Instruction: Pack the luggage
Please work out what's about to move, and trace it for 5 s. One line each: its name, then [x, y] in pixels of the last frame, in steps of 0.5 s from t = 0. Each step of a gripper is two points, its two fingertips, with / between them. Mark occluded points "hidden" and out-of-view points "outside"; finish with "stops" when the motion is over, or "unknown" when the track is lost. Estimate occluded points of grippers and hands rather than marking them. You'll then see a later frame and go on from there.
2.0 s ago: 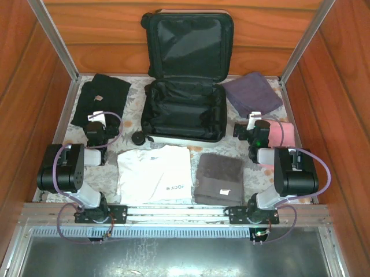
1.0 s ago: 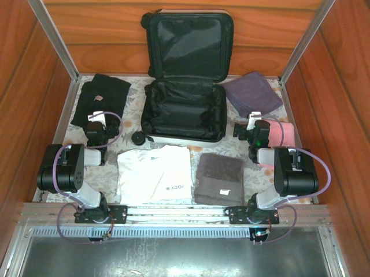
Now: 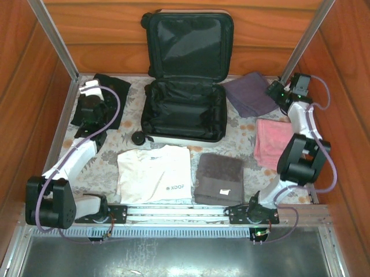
folded purple garment: [252, 95] [252, 95] [252, 95] [252, 94] [250, 93] [247, 88] [252, 69] [239, 70] [226, 79] [223, 79] [219, 80]
robot's left gripper: [90, 91]/[112, 87] [138, 100]/[159, 102] [152, 103]/[171, 105] [158, 102]/[177, 103] [163, 102]/[182, 102] [173, 106]/[189, 101] [175, 106]/[193, 101] [176, 85]/[189, 84] [186, 78]/[190, 82] [197, 84]/[197, 92] [194, 75]/[193, 85]
robot's right gripper: [267, 88]/[280, 100] [272, 91]/[281, 105] [270, 99]/[278, 113] [264, 100]/[271, 111] [264, 100]/[265, 102] [260, 82]/[261, 83] [260, 61]/[262, 61] [251, 60]/[253, 59] [242, 73]/[244, 71] [238, 72]/[239, 70] [235, 72]/[237, 70]

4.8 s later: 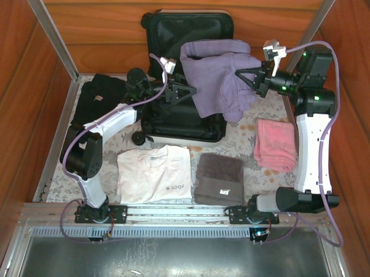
folded purple garment: [220, 80] [217, 80] [209, 84] [191, 99] [188, 107] [186, 115] [183, 117] stops
robot's left gripper: [196, 81]/[195, 91] [196, 70]/[194, 77] [185, 76]/[184, 76] [169, 92]/[169, 92] [167, 108]/[168, 108] [160, 102]/[171, 103] [138, 84]/[154, 86] [143, 96]/[162, 97] [167, 139]/[185, 141] [143, 152]/[161, 149] [107, 165]/[128, 157]
robot's right gripper: [236, 72]/[237, 70] [234, 73]/[235, 71] [230, 76]/[231, 74] [208, 95]/[209, 94] [203, 110]/[204, 110] [208, 101]/[219, 100] [212, 91]/[221, 91] [221, 115]/[234, 116] [230, 159]/[244, 166] [217, 159]/[231, 163] [179, 156]/[193, 155]

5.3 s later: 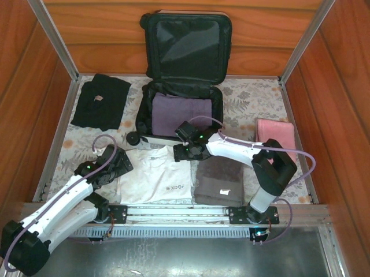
folded white T-shirt: [155, 175] [155, 175] [155, 175] [154, 176] [155, 176] [157, 164] [161, 150] [164, 136] [178, 112] [182, 112] [182, 114]
robot's left gripper: [108, 172]/[128, 162] [116, 173]/[134, 163] [122, 168]/[136, 159] [122, 167]/[136, 158] [124, 166]/[138, 157] [129, 166]/[138, 161] [133, 157]/[134, 157] [135, 125]/[136, 125] [151, 93]/[152, 93] [156, 98]/[161, 98] [143, 86]/[155, 87]
robot's right gripper: [175, 157]/[189, 156] [176, 156]/[191, 155] [176, 154]/[190, 153] [172, 167]/[187, 163] [179, 168]/[195, 167] [176, 164]/[183, 164] [178, 159]/[179, 159] [189, 126]/[191, 126] [204, 103]/[206, 102] [204, 105]/[209, 104] [214, 97]/[220, 96]

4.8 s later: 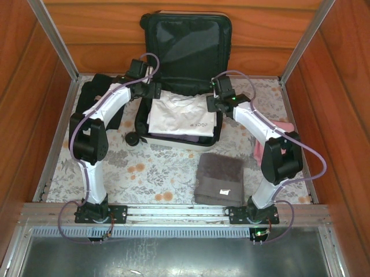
folded black T-shirt: [101, 103] [101, 103] [101, 103] [101, 103] [101, 103] [101, 103] [101, 103] [102, 102] [102, 102] [100, 116] [98, 132]
robot's left gripper: [143, 90]/[161, 92] [150, 88]/[155, 89] [157, 100]/[161, 101] [115, 83]/[134, 79] [77, 141]/[85, 124] [89, 141]/[95, 126] [93, 130]/[96, 116] [93, 126]/[96, 111] [94, 119]/[95, 117] [77, 127]/[78, 126] [73, 144]/[75, 143]
robot's right gripper: [210, 102]/[223, 100] [210, 92]/[210, 92] [210, 103]/[211, 103] [209, 84]/[222, 83] [209, 86]/[223, 85] [208, 91]/[221, 90] [209, 92]/[223, 90] [209, 93]/[222, 91] [210, 97]/[223, 94] [196, 103]/[208, 98] [155, 125]/[163, 115]

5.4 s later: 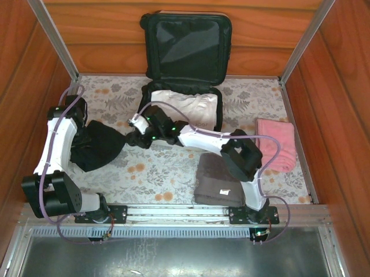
folded black T-shirt: [97, 145] [95, 147] [97, 148] [108, 155] [117, 163] [118, 168] [122, 173] [139, 179] [142, 178] [146, 177] [146, 177]
robot's left gripper: [72, 147]/[74, 147] [70, 146]/[72, 145] [75, 144]/[77, 143] [85, 143]/[87, 143] [97, 156]/[100, 156] [93, 161]/[96, 160] [99, 163]/[101, 162] [120, 164]/[122, 164] [121, 165]/[123, 165] [118, 170]/[120, 169] [117, 173]/[119, 173]
robot's right gripper: [129, 142]/[133, 136] [109, 145]/[110, 143] [116, 152]/[116, 152] [136, 167]/[136, 167] [156, 185]/[156, 184] [126, 155]/[126, 155] [134, 171]/[134, 171] [172, 184]/[172, 184] [182, 172]/[194, 166] [179, 172]/[194, 168] [171, 167]/[184, 165]

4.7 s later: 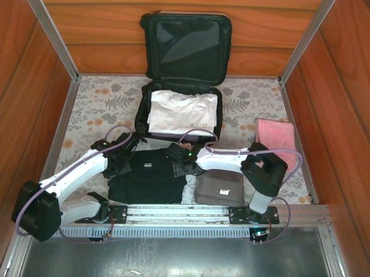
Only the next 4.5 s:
folded black T-shirt: [147, 177] [145, 177] [145, 177] [145, 177] [148, 170] [157, 143] [176, 107] [182, 107] [181, 111] [181, 112]
robot's left gripper: [117, 171]/[119, 171] [117, 174]/[119, 173] [117, 174]/[119, 173] [118, 174]/[119, 173] [123, 163]/[125, 162] [127, 139]/[129, 138] [150, 97]/[152, 97] [152, 100]/[153, 100] [152, 102]/[154, 102] [144, 102]/[157, 104]
robot's right gripper: [178, 170]/[193, 167] [169, 167]/[181, 164] [169, 164]/[184, 162] [164, 166]/[172, 164] [174, 163]/[175, 163] [183, 132]/[184, 131] [208, 97]/[209, 97] [210, 101]/[211, 101] [209, 105]/[210, 105] [206, 111]/[219, 108]

